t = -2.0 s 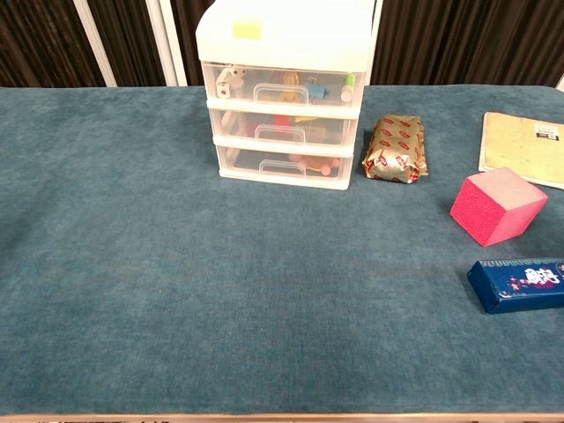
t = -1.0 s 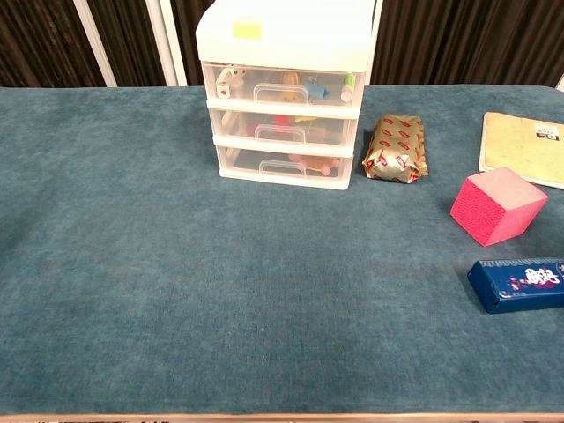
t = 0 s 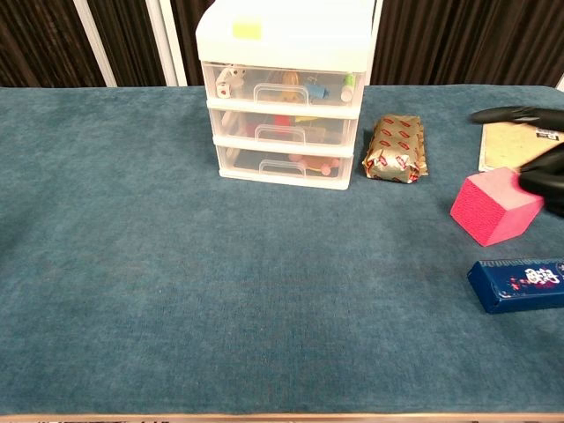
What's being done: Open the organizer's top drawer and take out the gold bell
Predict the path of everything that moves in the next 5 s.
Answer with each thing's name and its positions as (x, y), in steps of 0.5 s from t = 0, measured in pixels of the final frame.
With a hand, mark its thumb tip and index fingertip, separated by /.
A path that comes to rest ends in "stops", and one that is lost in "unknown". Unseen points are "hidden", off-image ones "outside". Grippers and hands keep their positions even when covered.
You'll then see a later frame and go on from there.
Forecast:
black five-fingered robot hand: (472, 117)/(524, 182) (371, 124)/(398, 174) (315, 114)/(340, 159) (289, 103)/(309, 152) (281, 105)/(291, 152) (273, 102)/(279, 146) (266, 98)/(273, 138) (259, 98)/(267, 136) (253, 97)/(260, 131) (250, 97)/(259, 129) (243, 100)/(257, 130)

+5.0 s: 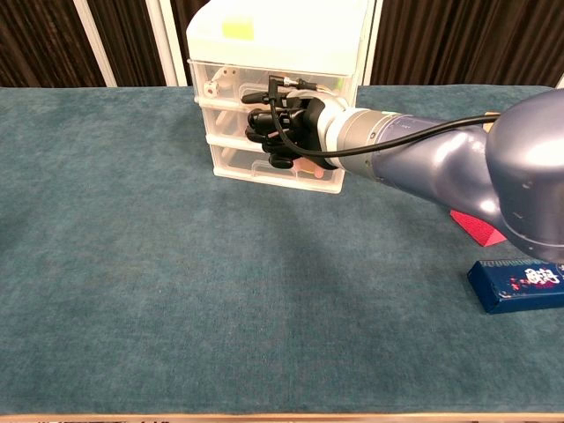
gold bell: (281, 81) (278, 84) (272, 85) (276, 91) (276, 91) (276, 91) (276, 91) (276, 91) (275, 92) (271, 94) (264, 96)
clear plastic drawer: (276, 78) (273, 82) (268, 83) (271, 87) (271, 87) (271, 87) (271, 87) (271, 87) (269, 88) (266, 90) (260, 93)
black five-fingered robot hand: (243, 100)/(257, 130) (241, 104)/(256, 135) (233, 107)/(248, 138) (237, 115)/(255, 145) (240, 116)/(264, 146) (262, 93)/(290, 126) (298, 60)/(332, 88) (286, 69)/(318, 89) (274, 83)/(302, 96) (257, 92)/(286, 98) (247, 96)/(277, 99)

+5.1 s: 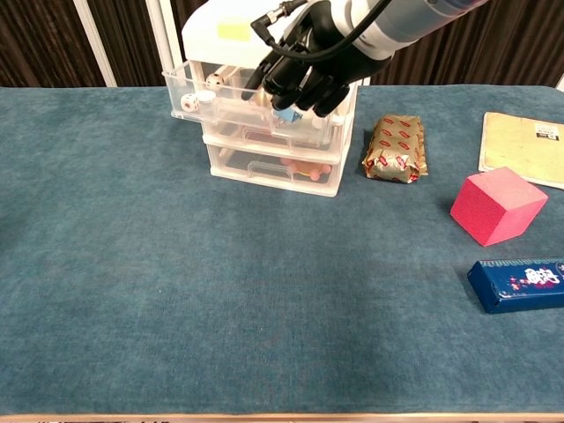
gold bell: (263, 97) (256, 107) (251, 114) (249, 121) stops
clear plastic drawer: (259, 93) (253, 101) (247, 111) (245, 119) stops
black five-fingered robot hand: (245, 97)/(276, 99) (236, 104)/(271, 105) (226, 110)/(265, 111) (227, 100)/(258, 106) (240, 55)/(259, 80) (246, 15)/(277, 64) (230, 21)/(268, 76) (212, 48)/(246, 98) (217, 79)/(247, 121) (223, 88)/(249, 126) (222, 97)/(245, 125)

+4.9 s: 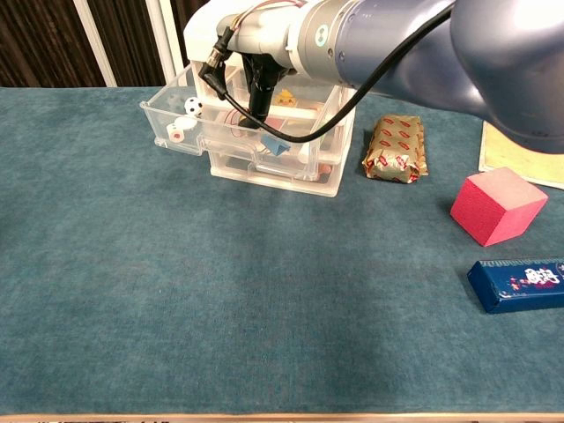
black five-fingered robot hand: (222, 96)/(243, 124) (224, 101)/(250, 126) (227, 104)/(251, 127) (228, 110)/(252, 131) (229, 112)/(253, 134) (234, 111)/(257, 133) (237, 113)/(258, 134) stops

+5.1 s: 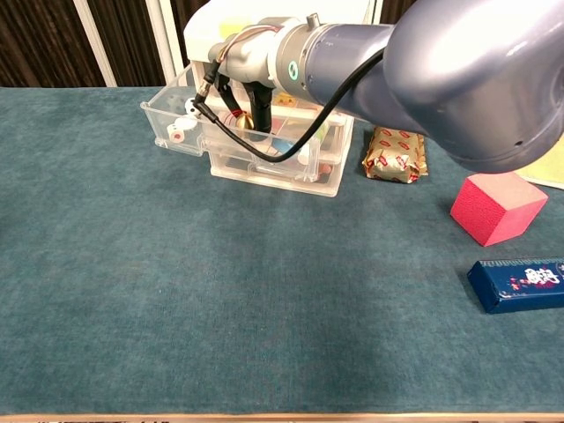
gold bell: (245, 123) (243, 123) (254, 92) (305, 46) (397, 65) (433, 149) (429, 214) (425, 229) (421, 236) stops
black five-fingered robot hand: (239, 115)/(255, 136) (236, 115)/(252, 136) (246, 81)/(262, 106) (295, 29)/(314, 59) (386, 51)/(407, 76) (424, 138)/(442, 161) (421, 201)/(438, 225) (417, 217)/(437, 242) (412, 217)/(442, 252) outside outside

